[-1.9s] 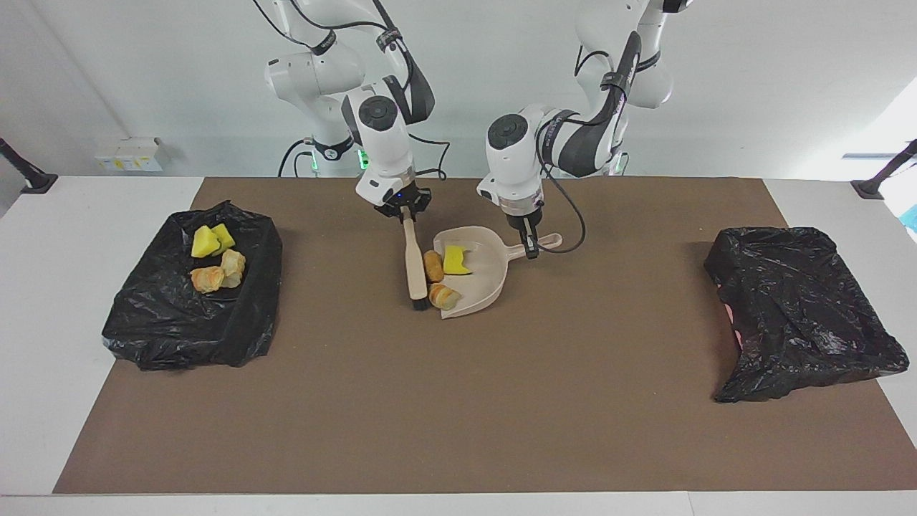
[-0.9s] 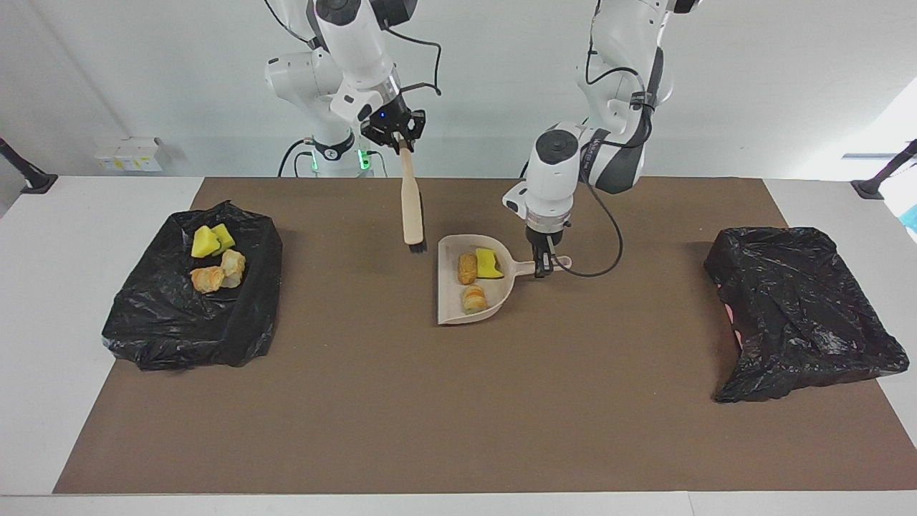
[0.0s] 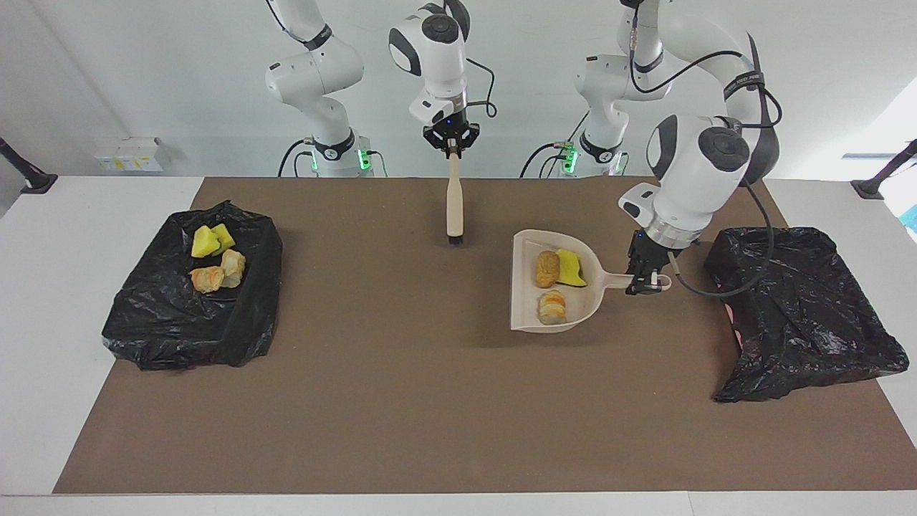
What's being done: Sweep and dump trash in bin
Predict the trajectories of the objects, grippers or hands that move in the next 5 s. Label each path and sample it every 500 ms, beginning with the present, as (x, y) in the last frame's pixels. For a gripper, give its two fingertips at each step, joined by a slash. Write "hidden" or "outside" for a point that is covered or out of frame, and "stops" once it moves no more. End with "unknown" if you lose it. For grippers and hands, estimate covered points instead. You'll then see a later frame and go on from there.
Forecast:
beige hand brush: (454, 195) (466, 208) stops
beige dustpan: (562, 281) (635, 278) (707, 271) (777, 272) (835, 290) (859, 290) (884, 278) (891, 272) (868, 272) (768, 275) (669, 275)
yellow sponge piece: (570, 268) (642, 265) (714, 258) (781, 255) (832, 270) (840, 276) (852, 273) (822, 304) (831, 305) stops
brown bread piece: (546, 268) (618, 267) (689, 259) (758, 261) (798, 282) (800, 289) (784, 293) stops
pale golden bread piece: (552, 307) (626, 305) (699, 298) (775, 298) (821, 318) (819, 324) (794, 328) (784, 330) stops
robot's left gripper: (629, 280)/(631, 293) (702, 278)/(706, 290) (778, 268)/(783, 281) (856, 254)/(863, 267) outside outside outside outside outside (850, 229)/(860, 241) (734, 225)/(745, 236)
robot's right gripper: (449, 157)/(459, 157) (460, 172)/(470, 171) (461, 180)/(471, 179) (456, 180)/(481, 178) (442, 202)/(477, 199) (407, 223)/(445, 223) (396, 219)/(436, 220) (359, 216)/(402, 217) (284, 204)/(330, 206) (212, 172)/(259, 174) (187, 160)/(237, 162)

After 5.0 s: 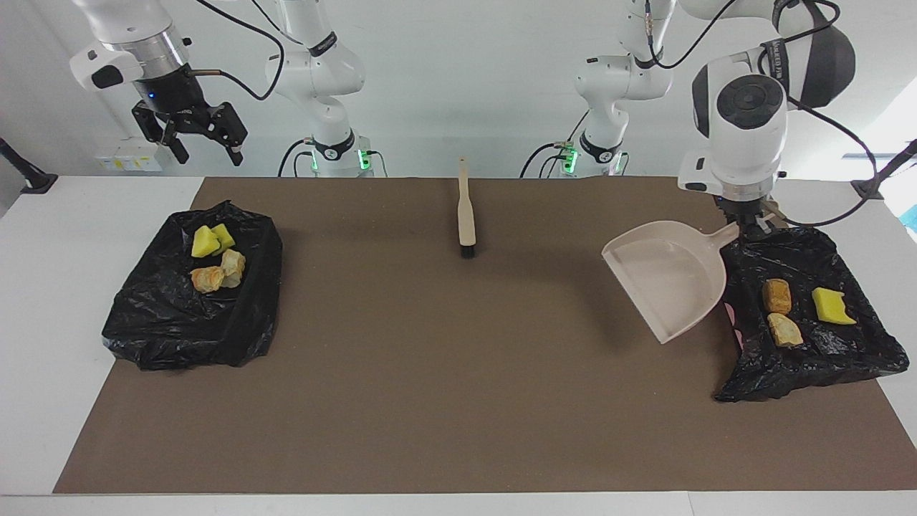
beige dustpan: (671, 275) (582, 280) (511, 287) (460, 302) (449, 307) stops
robot's left gripper: (736, 225)/(747, 236) (630, 221)/(642, 229) (535, 223)/(548, 227) (473, 241)/(486, 244) (455, 251)/(471, 254) (484, 258)/(524, 262) (559, 274)/(602, 275) (652, 269)/(698, 271) (714, 256)/(761, 260) (722, 234)/(769, 233) (732, 192)/(781, 191)

